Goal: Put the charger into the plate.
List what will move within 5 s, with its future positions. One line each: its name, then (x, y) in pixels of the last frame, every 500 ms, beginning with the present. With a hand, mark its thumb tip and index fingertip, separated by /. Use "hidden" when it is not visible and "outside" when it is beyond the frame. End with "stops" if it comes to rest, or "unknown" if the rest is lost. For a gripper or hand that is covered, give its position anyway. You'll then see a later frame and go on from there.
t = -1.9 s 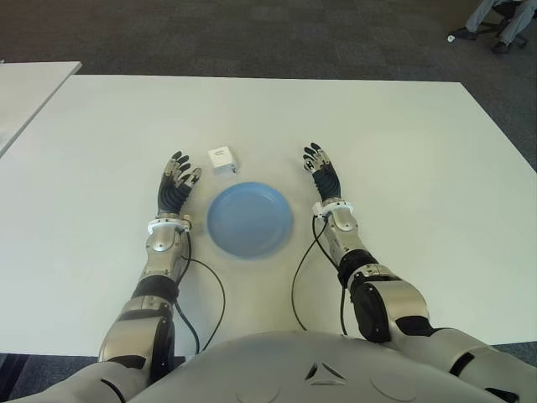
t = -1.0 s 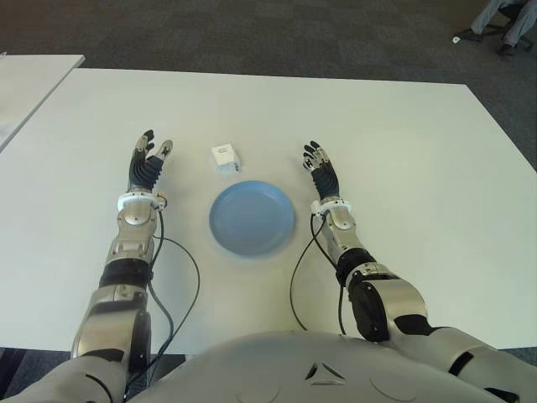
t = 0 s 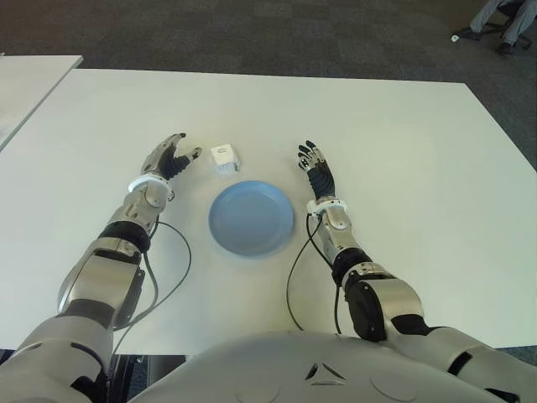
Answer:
white charger: (224, 160) (225, 159) (228, 159) (232, 159) (234, 159) stops
left robot hand: (200, 149)/(185, 135) (212, 162)/(200, 141) (219, 169)/(209, 145) (227, 171)/(220, 147) (231, 172)/(224, 147) (233, 173)/(226, 148) (234, 172)/(227, 147) (237, 167)/(232, 139) (241, 152)/(239, 120) (243, 149)/(242, 116) (248, 155)/(249, 119)

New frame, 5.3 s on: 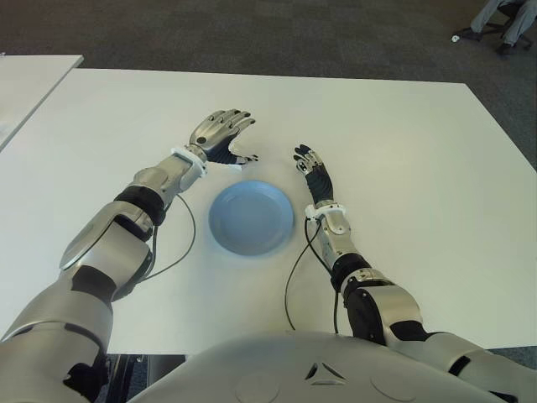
white charger: (237, 159) (238, 160) (238, 160) (238, 160) (235, 161) (230, 163) (213, 169) (194, 177) (187, 180) stops
left robot hand: (251, 159)/(254, 121) (239, 180)/(245, 144) (237, 183)/(242, 152) (237, 183)/(241, 153) (233, 184)/(238, 155) (224, 188)/(232, 159) (198, 198)/(211, 170) (171, 211)/(189, 178) (161, 218)/(179, 182) (159, 224)/(177, 186) (160, 203)/(165, 158)

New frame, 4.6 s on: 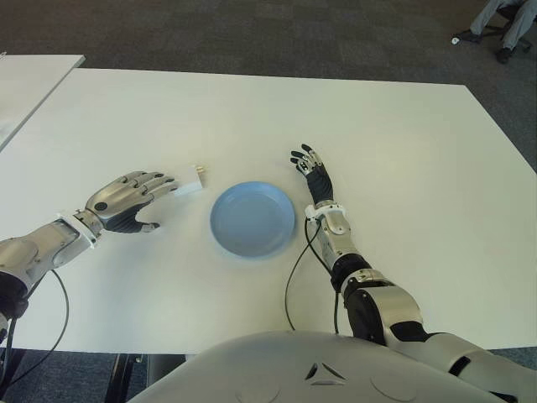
white charger: (186, 181) (186, 181) (186, 181) (186, 181) (186, 181) (190, 181) (194, 184) (197, 187) (200, 191) (201, 194) (202, 196)
left robot hand: (159, 226)/(177, 187) (160, 197)/(162, 150) (169, 176)/(159, 134) (180, 169)/(165, 133) (190, 176)/(176, 146) (199, 184)/(184, 158) (205, 190)/(191, 164) (207, 196)/(196, 166) (208, 202)/(199, 169) (208, 207)/(200, 173) (206, 210)/(199, 177)
right robot hand: (299, 162)/(302, 145) (299, 162)/(302, 145) (300, 161)/(303, 145) (301, 161)/(305, 144) (305, 161)/(310, 143) stops

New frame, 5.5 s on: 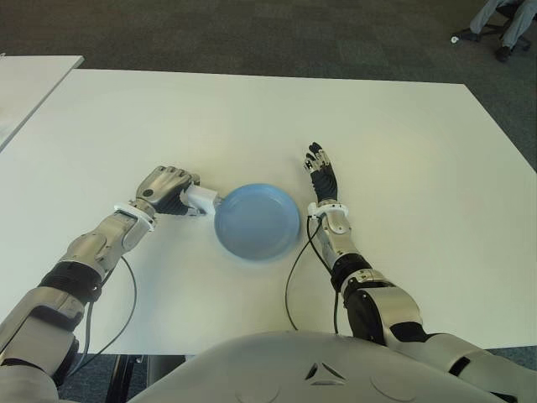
left robot hand: (205, 212)/(198, 181) (203, 212)/(197, 181) (204, 212)/(197, 181) (204, 212)/(199, 182) (199, 210)/(196, 181) (199, 201)/(196, 173) (199, 184)/(193, 155) (200, 175)/(190, 146) (194, 174)/(181, 145) (202, 178)/(183, 142) (219, 182)/(193, 149)

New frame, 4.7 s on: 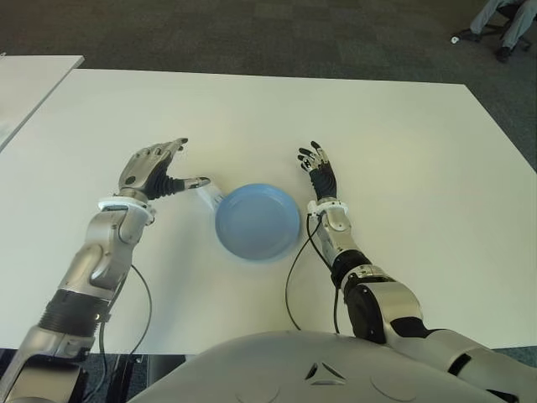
white charger: (208, 192) (208, 192) (208, 192) (208, 192) (208, 192) (209, 192) (210, 191) (211, 191) (211, 191) (210, 187) (205, 182)
left robot hand: (210, 181)/(187, 140) (225, 183)/(196, 154) (226, 182)/(196, 158) (227, 184)/(196, 162) (229, 189)/(197, 167) (231, 195)/(199, 171) (233, 198)/(200, 173) (234, 198)/(201, 174) (234, 199)/(202, 173) (235, 198)/(204, 170) (230, 192)/(197, 163)

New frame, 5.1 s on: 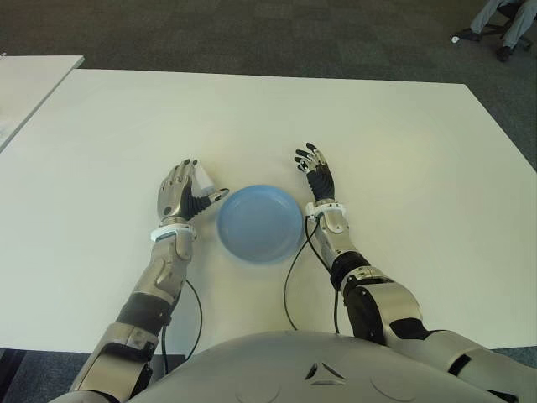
white charger: (204, 181) (198, 175) (192, 172) (187, 168) (189, 165) (190, 157) (196, 140) (227, 141) (259, 163) (273, 184) (277, 198)
left robot hand: (228, 191)/(196, 161) (221, 186)/(189, 156) (215, 182)/(184, 155) (209, 179)/(179, 152) (211, 177)/(182, 148) (213, 170)/(182, 139) (221, 157)/(189, 118) (251, 164)/(225, 115) (277, 191)/(262, 139) (288, 212)/(278, 162) (291, 224)/(283, 176)

